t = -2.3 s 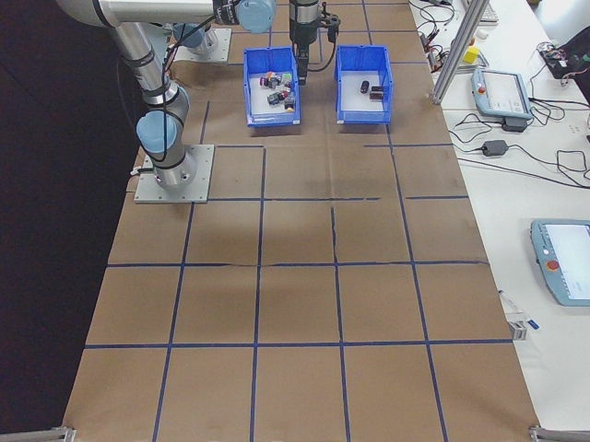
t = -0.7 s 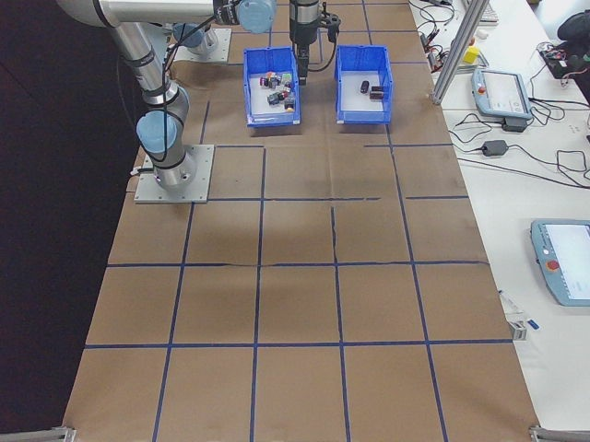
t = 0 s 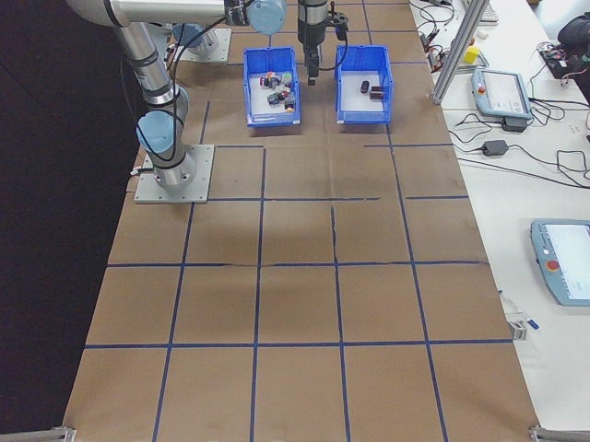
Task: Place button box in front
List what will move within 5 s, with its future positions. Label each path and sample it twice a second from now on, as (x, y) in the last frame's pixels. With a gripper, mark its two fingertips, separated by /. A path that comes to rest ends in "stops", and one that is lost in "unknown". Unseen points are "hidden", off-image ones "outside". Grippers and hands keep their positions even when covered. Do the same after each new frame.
blue bin with colored buttons: (272, 86) (272, 86) (272, 86) (272, 86) (272, 86) (272, 86) (272, 86) (272, 86) (272, 86) (278, 84) (288, 79)
blue bin with dark cylinders: (363, 84) (363, 84) (363, 84) (363, 84) (363, 84) (363, 84) (368, 83) (375, 82) (382, 83) (381, 113) (373, 137)
robot's left gripper: outside/(308, 0) outside/(303, 3) (272, 12)/(290, 18) (256, 36)/(277, 36) (241, 54)/(263, 51) (236, 65)/(258, 61) (234, 73)/(255, 70) (243, 77)/(249, 77) (246, 79)/(246, 79) (254, 69)/(254, 69) (270, 53)/(270, 53)
robot's right gripper: (308, 67)/(311, 85) (322, 64)/(334, 80) (330, 55)/(351, 65) (330, 49)/(353, 53) (331, 59)/(353, 61) (332, 71)/(350, 71) (339, 72)/(341, 72) (343, 69)/(345, 69) (355, 70)/(356, 70) (356, 101)/(358, 101) (332, 130)/(334, 130)

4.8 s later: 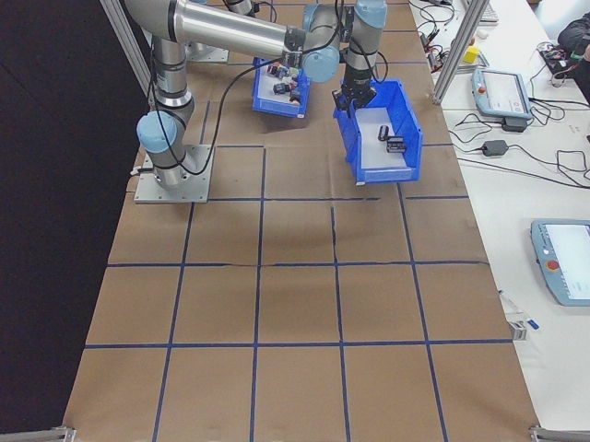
blue bin with colored buttons: (282, 84) (298, 71) (315, 59) (336, 63) (360, 74) (371, 82) (369, 88) (367, 92) stops
blue bin with dark cylinders: (380, 132) (362, 145) (345, 159) (340, 164) (339, 165) (334, 165) (321, 164) (309, 162) (298, 158) (286, 150) (280, 138)
robot's left gripper: (264, 58)/(264, 58) (274, 49)/(274, 49) (287, 44)/(287, 44) (326, 44)/(326, 44) (349, 61)/(349, 61) (352, 71)/(354, 70) (338, 78)/(359, 67) (324, 61)/(346, 52) (290, 23)/(310, 25) outside/(283, 1) outside
robot's right gripper: (343, 123)/(345, 123) (314, 138)/(316, 138) (306, 147)/(309, 147) (306, 150)/(308, 150) (306, 151)/(308, 151) (305, 152)/(307, 151) (294, 150)/(296, 150) (279, 146)/(281, 146) (267, 142)/(269, 142) (257, 135)/(259, 135) (253, 121)/(255, 121)

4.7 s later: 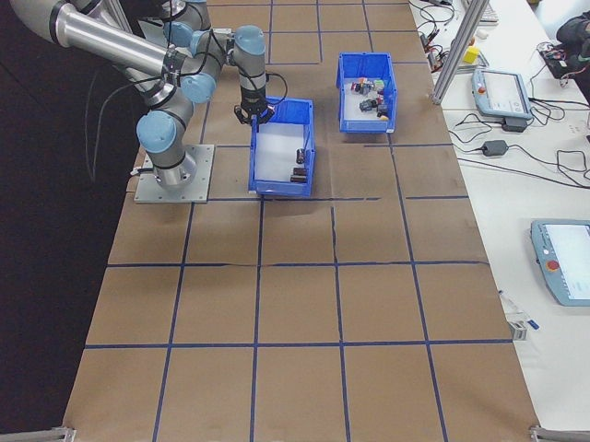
blue bin with dark cylinders: (282, 147) (280, 134) (282, 121) (288, 110) (294, 99) stops
robot's right gripper: (255, 131)/(257, 131) (254, 116)/(256, 116) (258, 111)/(260, 112) (265, 97)/(267, 98) (272, 84)/(274, 84) (272, 86)/(274, 86) (268, 87)/(274, 87) (259, 82)/(281, 79) (255, 78)/(278, 76) (273, 85)/(296, 87) (293, 79)/(310, 89)

